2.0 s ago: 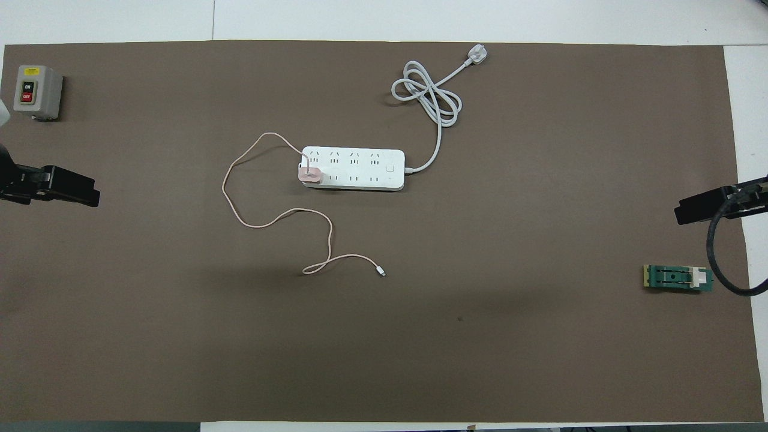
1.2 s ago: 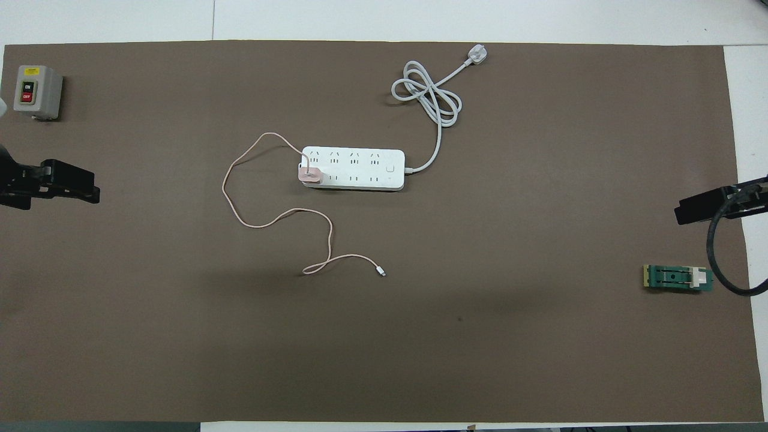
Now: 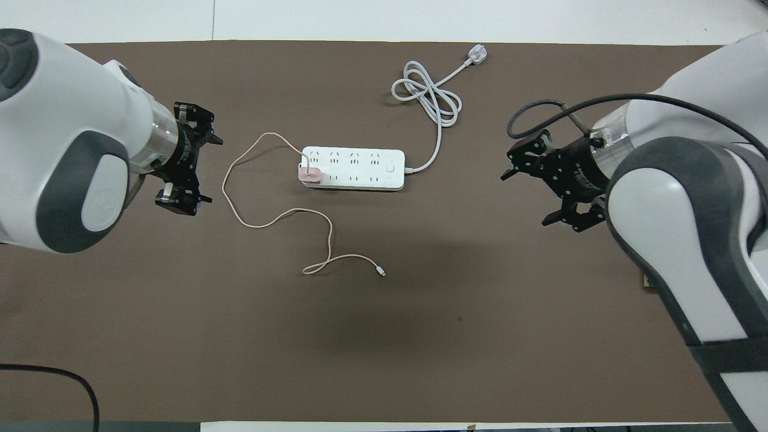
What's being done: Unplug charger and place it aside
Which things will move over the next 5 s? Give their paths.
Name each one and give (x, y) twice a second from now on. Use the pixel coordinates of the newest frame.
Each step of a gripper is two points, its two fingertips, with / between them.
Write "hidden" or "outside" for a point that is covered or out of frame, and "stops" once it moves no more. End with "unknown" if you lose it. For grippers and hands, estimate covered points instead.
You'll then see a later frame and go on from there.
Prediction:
robot's left gripper: (205, 143)/(193, 197) (259, 140)/(258, 191) (289, 142)/(290, 187) (300, 143)/(303, 185) (315, 148)/(317, 190) (305, 145)/(306, 186) (307, 144)/(309, 185) (305, 146)/(305, 188) (307, 159)/(306, 181) (307, 166)/(305, 180) (307, 166)/(305, 180)
robot's right gripper: (552, 219)/(512, 179) (448, 205)/(435, 156) (394, 189)/(394, 145) (398, 176)/(397, 134) (391, 177)/(389, 138) (379, 184)/(375, 144) (377, 185)/(373, 146) stops

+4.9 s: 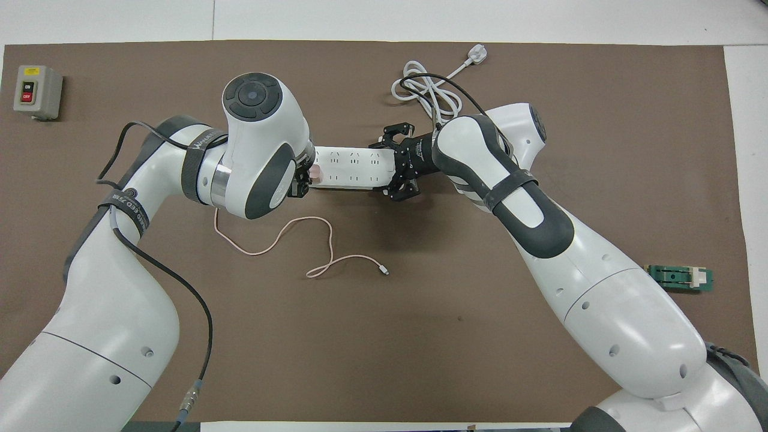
pink charger with cable: (310, 174) (307, 174) (282, 177) (236, 195) (176, 219) (119, 246) (129, 250) (150, 257) stops
robot's left gripper: (307, 166)/(305, 180) (302, 161)/(301, 175) (284, 169)/(277, 183) (245, 186)/(233, 198) (189, 211)/(173, 217) (124, 243)/(107, 244) (149, 244)/(135, 244) (159, 252)/(147, 252) (163, 251)/(144, 253) (118, 233)/(83, 232) (78, 220)/(32, 226)
robot's right gripper: (374, 187)/(371, 150) (374, 187)/(370, 150) (374, 187)/(370, 150) (373, 185)/(369, 145) (380, 172)/(377, 128) (424, 171)/(411, 124) (484, 182)/(451, 138) (596, 171)/(541, 161) (685, 196)/(621, 206) (726, 219)/(658, 230) (759, 204)/(690, 212)

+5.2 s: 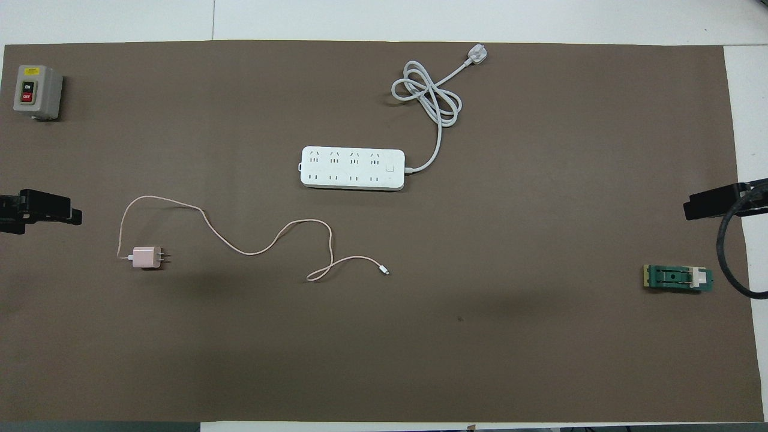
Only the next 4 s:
robot's left gripper: (75, 218)/(22, 227) (73, 208)/(13, 219) (77, 204)/(17, 213) (78, 202)/(18, 211) (92, 200)/(32, 207) (98, 200)/(37, 206) (86, 204)/(22, 210) (85, 196)/(21, 202) (85, 189)/(21, 194)

